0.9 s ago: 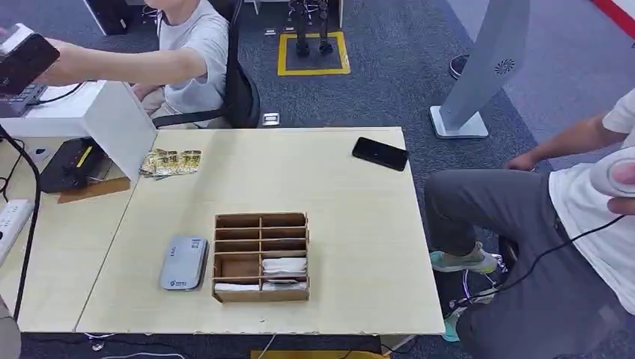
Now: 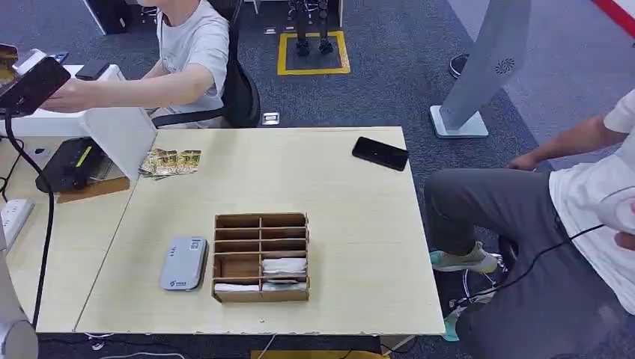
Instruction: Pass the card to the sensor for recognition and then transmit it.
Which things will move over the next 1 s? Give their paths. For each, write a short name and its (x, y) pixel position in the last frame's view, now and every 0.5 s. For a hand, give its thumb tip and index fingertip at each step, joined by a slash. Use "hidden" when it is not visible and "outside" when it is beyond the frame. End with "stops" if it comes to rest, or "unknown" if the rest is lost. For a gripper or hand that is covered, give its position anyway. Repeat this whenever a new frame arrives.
gold foil card: (7, 62) (77, 90) (177, 161)
human hand on the left: (30, 87)/(22, 91) (94, 98)/(88, 105) (187, 149)/(183, 157)

